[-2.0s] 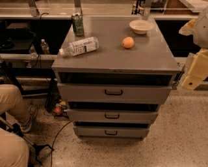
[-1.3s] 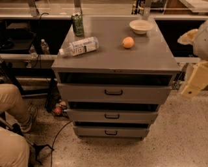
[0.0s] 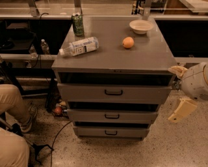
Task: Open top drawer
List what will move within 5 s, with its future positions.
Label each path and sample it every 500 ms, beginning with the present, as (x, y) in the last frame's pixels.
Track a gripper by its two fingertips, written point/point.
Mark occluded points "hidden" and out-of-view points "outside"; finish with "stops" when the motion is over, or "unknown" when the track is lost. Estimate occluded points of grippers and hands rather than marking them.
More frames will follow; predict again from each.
robot gripper with yellow fingers: (168, 69)/(169, 120) (166, 70)/(167, 119) (163, 71)/(166, 116) (161, 76)/(165, 118) (160, 79)/(165, 120) (156, 80)/(163, 119) (154, 79)/(161, 118) (148, 81)/(154, 119) (144, 83)/(150, 118) (141, 81)/(145, 114) (138, 83)/(141, 111)

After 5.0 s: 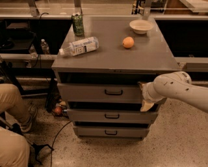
gray drawer with black handle: (114, 89) (114, 91) (114, 97) (114, 97) (114, 98) (114, 99) (114, 101) (114, 102) stops
robot gripper with yellow fingers: (138, 83)/(141, 111) (140, 88)/(141, 108) (143, 98)/(144, 112) (143, 99)/(145, 113) (144, 101)/(146, 115) (145, 103)/(147, 117) (147, 107)/(148, 121) (148, 109)/(148, 124) (148, 111)/(148, 127) stops

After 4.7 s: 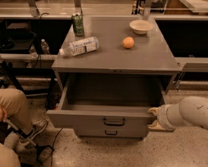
gray drawer with black handle: (114, 103) (114, 103) (114, 104) (114, 104) (114, 104) (114, 104) (114, 105) (114, 106) (114, 108) (114, 109) (114, 110)
robot gripper with yellow fingers: (148, 111)/(148, 127) (148, 112)/(148, 127) (148, 112)/(148, 127) (148, 106)/(151, 135) (149, 101)/(155, 144) (149, 105)/(154, 142) (149, 112)/(151, 135) (150, 117)/(150, 132) (152, 119)/(152, 135) (154, 122)/(155, 138) (160, 125)/(160, 136)

